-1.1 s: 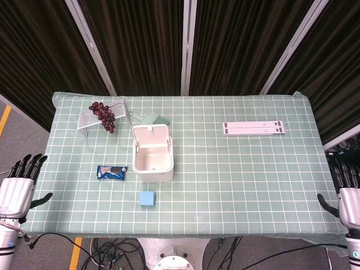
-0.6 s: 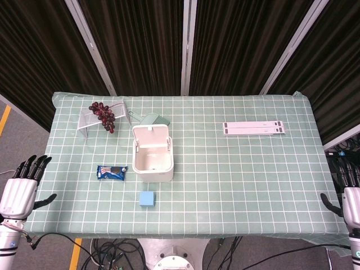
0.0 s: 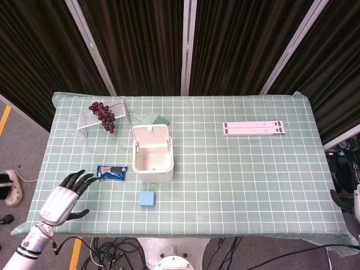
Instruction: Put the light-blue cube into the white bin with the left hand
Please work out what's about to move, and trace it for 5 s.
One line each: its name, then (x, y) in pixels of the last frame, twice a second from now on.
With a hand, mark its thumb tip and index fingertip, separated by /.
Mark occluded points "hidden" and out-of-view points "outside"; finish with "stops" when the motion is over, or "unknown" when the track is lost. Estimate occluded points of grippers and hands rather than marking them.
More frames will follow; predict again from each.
light-blue cube: (147, 199) (147, 199) (147, 199) (147, 199) (139, 202) (109, 193) (87, 165) (128, 160) (155, 154) (157, 154) (160, 162)
left robot hand: (88, 210)/(97, 178) (123, 219)/(141, 192) (139, 216)/(157, 191) (142, 212)/(157, 192) (139, 209)/(148, 195) (112, 201)/(116, 185) (91, 175)/(91, 157) (131, 168)/(134, 152) (157, 163)/(162, 147) (156, 161)/(167, 140) (126, 169)/(136, 142)
right robot hand: (331, 190)/(341, 163) (333, 190)/(344, 163) (334, 190)/(345, 164) (333, 191)/(345, 164) (335, 191)/(346, 165) (336, 190)/(348, 165) (336, 189)/(348, 164) (340, 189)/(350, 165) (343, 189)/(353, 165) (344, 190)/(354, 165) (341, 187)/(352, 163)

